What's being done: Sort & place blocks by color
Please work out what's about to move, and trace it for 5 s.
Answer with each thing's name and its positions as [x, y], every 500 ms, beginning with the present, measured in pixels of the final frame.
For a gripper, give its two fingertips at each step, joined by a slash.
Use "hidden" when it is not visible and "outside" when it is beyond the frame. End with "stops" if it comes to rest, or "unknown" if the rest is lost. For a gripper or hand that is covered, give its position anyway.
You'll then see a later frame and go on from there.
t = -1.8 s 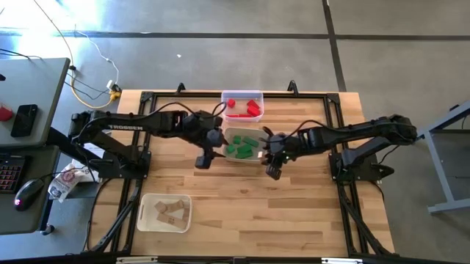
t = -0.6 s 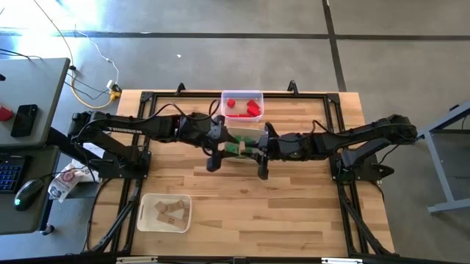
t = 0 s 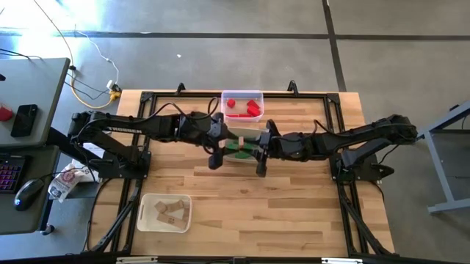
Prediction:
natural wooden block: [241, 142] [240, 142] [239, 143] [234, 145] [229, 147] [203, 164] [186, 187] [177, 204] [175, 209] stops
robot's left gripper: [239, 140]/[239, 151] [241, 141]/[241, 152] [241, 140]/[241, 150] [241, 143]/[241, 148] [228, 146]/[228, 151] [203, 161]/[203, 166] [182, 183]/[181, 188] [170, 196]/[169, 202] [166, 199]/[164, 208] [178, 196]/[173, 206] [180, 179]/[174, 190]
robot's right gripper: [240, 147]/[242, 142] [240, 147]/[241, 143] [239, 147]/[240, 143] [239, 148]/[241, 142] [240, 154]/[242, 142] [241, 155]/[244, 143] [241, 155]/[244, 143] [241, 155]/[244, 143] [241, 155]/[244, 143] [242, 156]/[245, 144] [248, 152]/[251, 140]

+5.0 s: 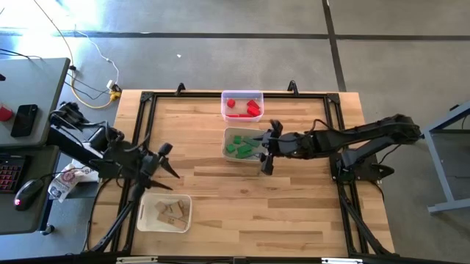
robot's left gripper: [180, 179]/[174, 190] [183, 173]/[178, 183] [185, 171]/[180, 180] [187, 167]/[183, 177] [189, 158]/[186, 168] stops
robot's right gripper: [248, 152]/[251, 140] [256, 140]/[261, 130] [266, 141]/[271, 133] [281, 139]/[285, 130] [290, 139]/[293, 131] stops

